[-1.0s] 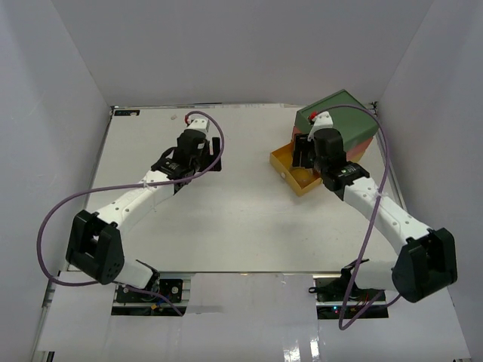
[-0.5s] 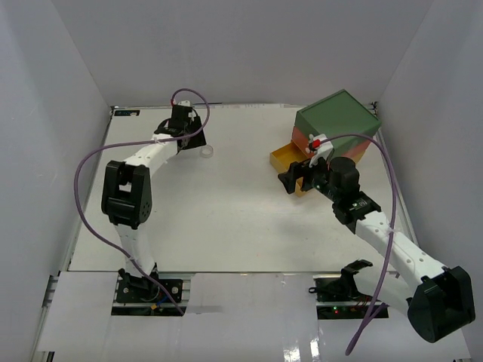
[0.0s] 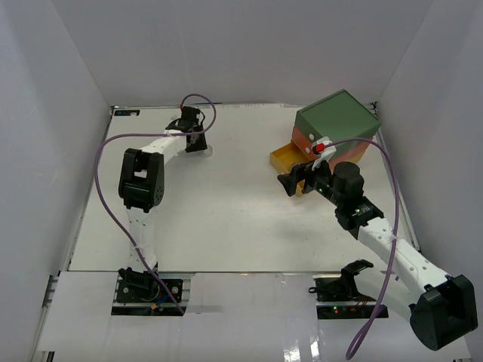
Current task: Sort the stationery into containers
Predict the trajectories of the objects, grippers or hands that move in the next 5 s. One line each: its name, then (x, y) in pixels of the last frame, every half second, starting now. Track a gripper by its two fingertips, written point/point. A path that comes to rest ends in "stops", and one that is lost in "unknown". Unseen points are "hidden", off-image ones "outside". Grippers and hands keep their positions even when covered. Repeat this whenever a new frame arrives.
small clear tape roll: (207, 152) (213, 152) hidden (282, 140) (286, 151) hidden hidden hidden hidden hidden hidden
yellow drawer: (297, 168) (297, 168) (297, 168) (297, 168) (297, 168) (297, 168) (297, 168) (297, 168) (297, 168) (303, 166) (311, 162)
robot's left gripper: (196, 149)/(203, 148) (208, 151)/(208, 151) (267, 149)/(267, 149) (277, 137)/(277, 137) (282, 146)/(283, 147) (277, 145)/(290, 151) (242, 135)/(261, 139) (244, 172)/(257, 177) (259, 174)/(269, 178) (274, 168)/(284, 173) (287, 158)/(298, 163)
robot's right gripper: (278, 175)/(299, 165) (278, 175)/(299, 164) (283, 175)/(304, 164) (287, 182)/(309, 170) (289, 182)/(311, 171) (288, 182)/(310, 171) (288, 161)/(312, 152) (308, 119)/(334, 114) (323, 126)/(348, 124) stops

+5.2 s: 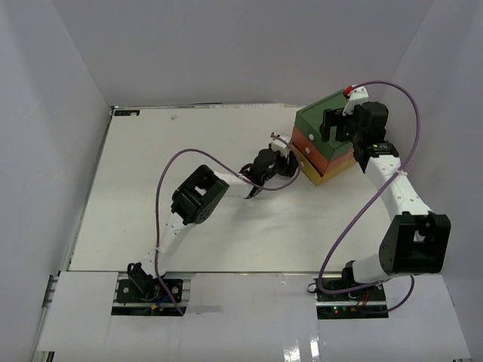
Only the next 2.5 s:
robot's left gripper: (288, 157)/(299, 162) (284, 155)/(299, 162) (257, 128)/(281, 134) (173, 154)/(200, 154) (143, 179)/(171, 174) (148, 184)/(176, 180)
robot's right gripper: (320, 128)/(345, 123) (324, 130)/(349, 125) (369, 125)/(403, 127) (376, 151)/(408, 158) (365, 172)/(397, 174) (358, 175)/(389, 176)

